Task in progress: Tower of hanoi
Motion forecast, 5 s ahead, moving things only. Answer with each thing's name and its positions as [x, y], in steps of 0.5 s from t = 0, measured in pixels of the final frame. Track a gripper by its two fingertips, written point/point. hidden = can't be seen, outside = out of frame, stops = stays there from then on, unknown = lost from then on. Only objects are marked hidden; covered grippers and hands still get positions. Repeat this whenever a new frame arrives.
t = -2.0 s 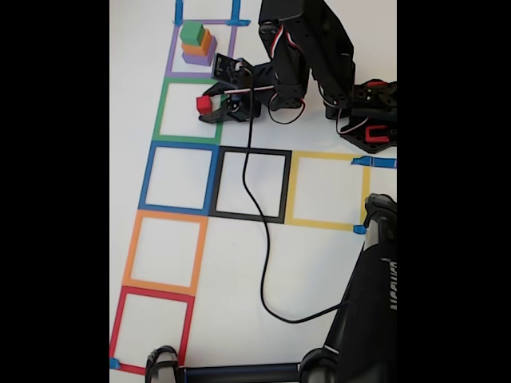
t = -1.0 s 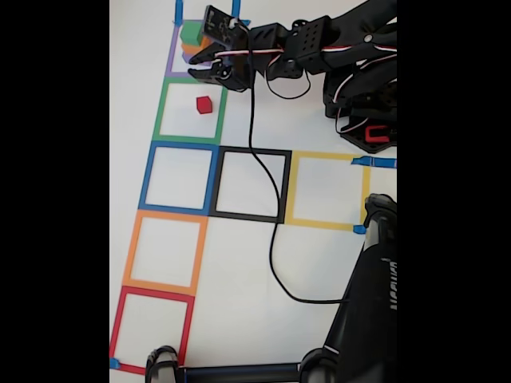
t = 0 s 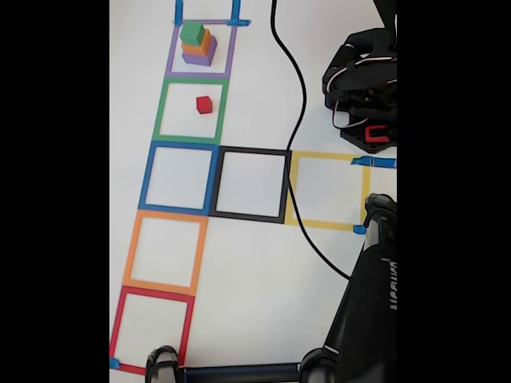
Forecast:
green cube: [192, 34] [192, 34] [192, 34] [192, 34] [192, 34] [192, 34] [190, 33] [187, 32] [182, 27] [173, 5] [196, 8]
black robot gripper: outside [217, 0]/[204, 22] [206, 0]/[189, 31] [199, 4]/[180, 41] [197, 12]/[179, 48] [195, 19]/[177, 55] [191, 22]/[176, 54] [187, 23]/[175, 48] [181, 20]/[174, 38] [175, 3]/[168, 11] [199, 4]/[193, 24]

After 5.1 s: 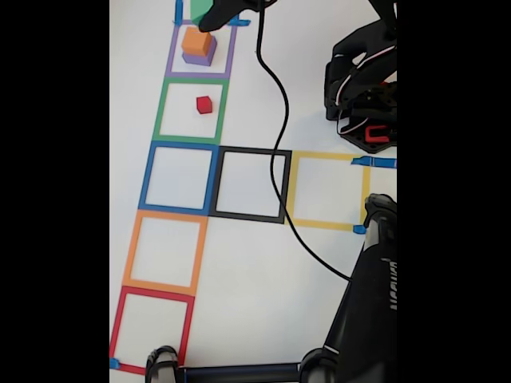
green cube: [203, 10] [204, 75] [189, 132] [182, 155] [184, 162] [186, 166] stops
black robot gripper: [205, 5]/[200, 29] [201, 70]/[202, 94] [184, 124]/[187, 146] [176, 146]/[180, 169] [179, 152]/[182, 176] [180, 155]/[184, 179] [179, 157]/[185, 182] [174, 156]/[183, 188] [173, 137]/[178, 158] [197, 74]/[197, 82] [229, 10]/[227, 19]

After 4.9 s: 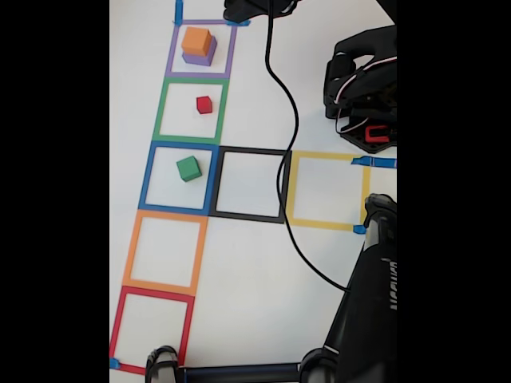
black robot gripper: [226, 8]/[224, 16] [235, 22]/[230, 37] [215, 52]/[205, 89] [209, 64]/[203, 105] [204, 73]/[197, 113] [202, 81]/[196, 121] [200, 88]/[196, 128] [201, 90]/[198, 128] [201, 92]/[198, 122] [202, 94]/[198, 115] [200, 94]/[197, 109]

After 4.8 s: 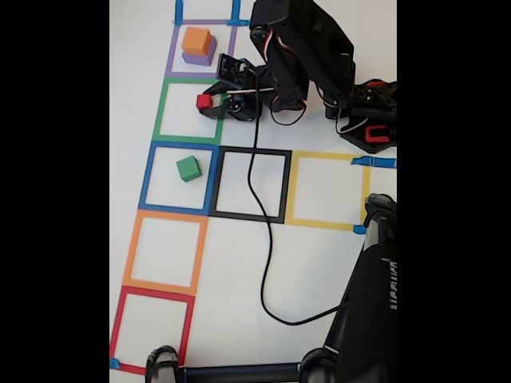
small red cube: [204, 103] [200, 99] [190, 92] [176, 62] [192, 49] [199, 86] [185, 131] [175, 148] [177, 155] [181, 158] [185, 160]
black robot gripper: [202, 95]/[199, 110] [198, 91]/[195, 107] [189, 84]/[186, 100] [176, 54]/[173, 74] [190, 41]/[190, 64] [196, 78]/[199, 99] [181, 123]/[184, 142] [171, 140]/[174, 158] [173, 147]/[177, 164] [177, 150]/[181, 168] [181, 152]/[185, 169]

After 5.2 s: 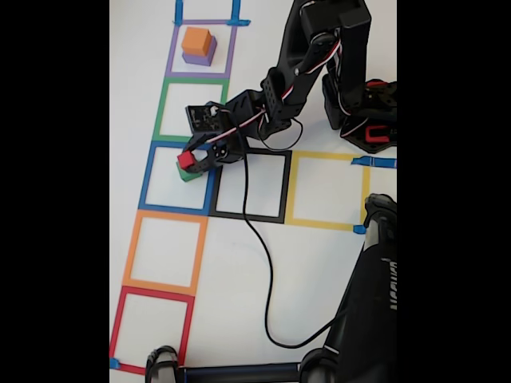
black robot gripper: [182, 152]/[186, 170] [180, 152]/[184, 171] [180, 152]/[185, 175] [178, 147]/[184, 174] [173, 125]/[177, 140] [186, 57]/[186, 67] outside outside outside [212, 10]/[194, 46] [212, 14]/[193, 50]

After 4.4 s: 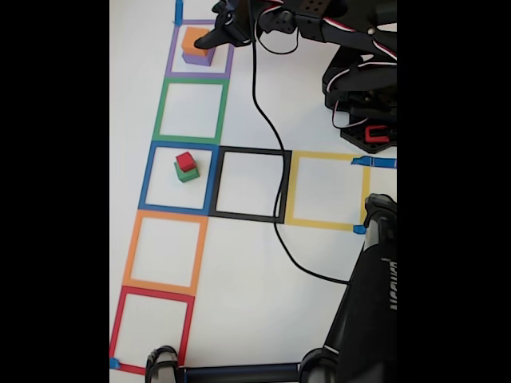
orange cube: [196, 41] [196, 41] [196, 41] [196, 41] [196, 41] [196, 42] [196, 42] [196, 42] [176, 24] [187, 23] [206, 26]
black robot gripper: [212, 10]/[194, 45] [212, 13]/[193, 49] [212, 16]/[192, 53] [209, 18]/[189, 56] [204, 20]/[185, 60] [202, 26]/[184, 63] [202, 28]/[186, 58] [201, 30]/[188, 53] [181, 12]/[169, 38] [191, 13]/[182, 40] [209, 18]/[204, 46]

